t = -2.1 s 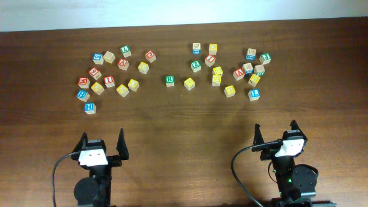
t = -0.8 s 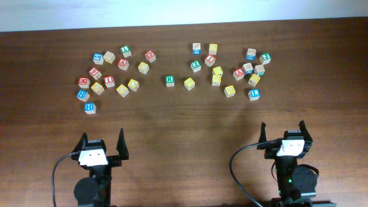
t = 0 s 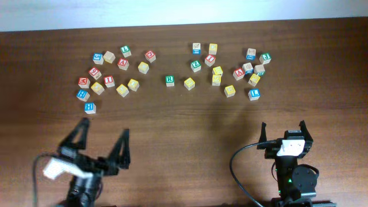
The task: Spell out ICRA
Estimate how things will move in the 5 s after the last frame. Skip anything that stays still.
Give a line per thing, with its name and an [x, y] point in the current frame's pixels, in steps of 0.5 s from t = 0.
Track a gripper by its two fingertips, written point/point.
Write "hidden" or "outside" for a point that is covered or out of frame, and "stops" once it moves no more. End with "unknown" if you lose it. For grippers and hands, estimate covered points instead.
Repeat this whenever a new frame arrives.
red letter I block: [109, 81] hidden hidden [109, 81] [110, 82] [108, 81] [119, 82] [157, 103] [172, 120] [169, 119] [169, 118]
robot's left gripper: [87, 117]/[122, 126] [91, 88]/[123, 85] [69, 74]/[101, 64] [97, 75]/[111, 71] [103, 81]/[117, 77] [105, 83]/[110, 81] [109, 68]/[113, 66] [160, 100]/[165, 99] [170, 119]/[176, 119] [166, 119]/[170, 119] [166, 118]/[171, 118]

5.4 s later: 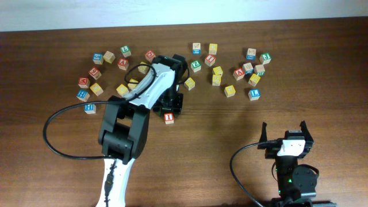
robot's left gripper: [161, 116]/[174, 117] [113, 75]/[130, 71] [73, 79]/[93, 69] [80, 91]/[99, 83] [92, 83]/[105, 76] [88, 85]/[101, 75] [81, 63]/[94, 55] [94, 56]/[109, 52] [121, 49]/[137, 49] [116, 69]/[136, 65] [96, 80]/[114, 74]

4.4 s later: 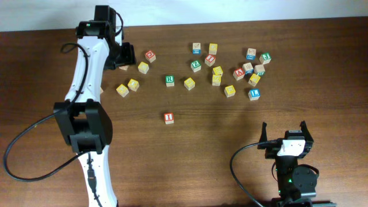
robot's left gripper: [116, 67]/[134, 63] [94, 80]/[113, 74] [99, 59]/[115, 48] [126, 50]/[146, 54] [139, 63]/[160, 70] [137, 59]/[156, 67] [134, 61]/[151, 67] [136, 67]/[151, 73] [138, 66]/[146, 69] [138, 65]/[144, 67] [138, 68]/[150, 71]

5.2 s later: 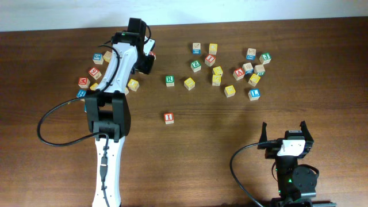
yellow letter C block: [143, 68] hidden [151, 66] [168, 71] [179, 105] [184, 112] hidden hidden hidden hidden hidden
robot's left gripper: [138, 67]/[149, 70] [139, 66]/[145, 68] [141, 61]/[147, 61] [167, 70]/[172, 71] [175, 106]/[180, 107] [180, 112]/[185, 112] [177, 116]/[181, 116] [178, 117]/[182, 117] [176, 120]/[181, 120] stops

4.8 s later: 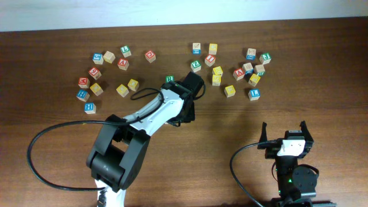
robot's left gripper: [174, 119]/[182, 118] [176, 114]/[183, 113] [142, 76]/[157, 73] [116, 69]/[142, 60] [145, 72]/[168, 68] [143, 76]/[170, 72] [150, 78]/[170, 75] [156, 79]/[175, 76] [158, 78]/[178, 77] [159, 80]/[179, 79] [165, 81]/[176, 81]

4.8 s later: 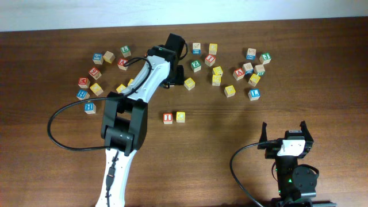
green letter R block: [170, 81] [170, 81] [170, 81] [186, 92] [203, 110] [202, 117] [196, 117] stops
robot's left gripper: [163, 81]/[178, 81] [166, 81]/[174, 81] [166, 81]/[171, 81] [175, 83]/[181, 83] [205, 113]/[212, 114] [196, 115]/[202, 115] [192, 116]/[198, 116] [189, 118]/[196, 118] [187, 118]/[196, 118] [177, 84]/[195, 82] [69, 85]/[95, 68]
robot's right gripper: [265, 123]/[297, 123] [265, 123]/[297, 123] [265, 123]/[297, 123] [265, 123]/[297, 123] [265, 123]/[297, 123] [265, 123]/[297, 123] [265, 123]/[297, 123] [265, 123]/[297, 123] [265, 123]/[297, 123] [265, 123]/[297, 123] [245, 129]/[272, 117]

